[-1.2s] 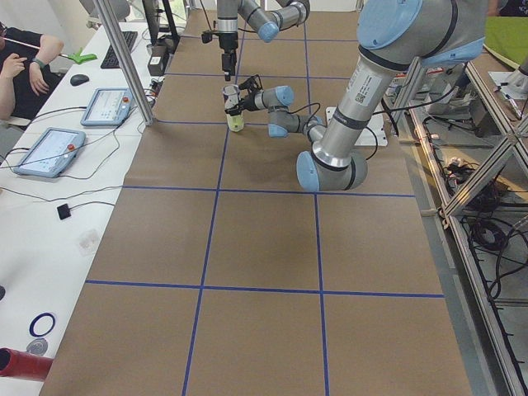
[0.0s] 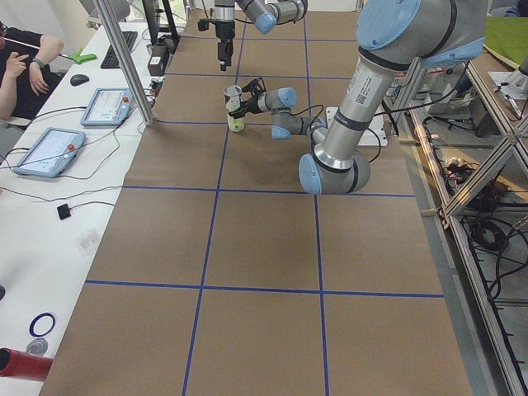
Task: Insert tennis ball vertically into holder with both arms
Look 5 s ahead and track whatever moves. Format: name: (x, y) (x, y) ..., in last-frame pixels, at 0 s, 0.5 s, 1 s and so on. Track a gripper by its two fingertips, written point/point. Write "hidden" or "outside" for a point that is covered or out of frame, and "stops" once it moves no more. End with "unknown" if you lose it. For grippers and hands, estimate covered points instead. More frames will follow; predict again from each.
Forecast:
robot's left gripper: (230, 114)/(241, 105) (240, 119)/(251, 110) (255, 122)/(266, 112) (256, 121)/(269, 110) (225, 149)/(237, 134) (196, 200)/(207, 180) (201, 239)/(207, 214) (206, 274)/(214, 246) (201, 273)/(210, 245) stops
robot's right gripper: (224, 73)/(229, 68) (223, 67)/(228, 63) (219, 56)/(225, 53) (221, 46)/(225, 42) (225, 36)/(226, 31) (236, 26)/(236, 20) (249, 21)/(250, 15) (260, 13)/(261, 7) (266, 10)/(267, 4) stops

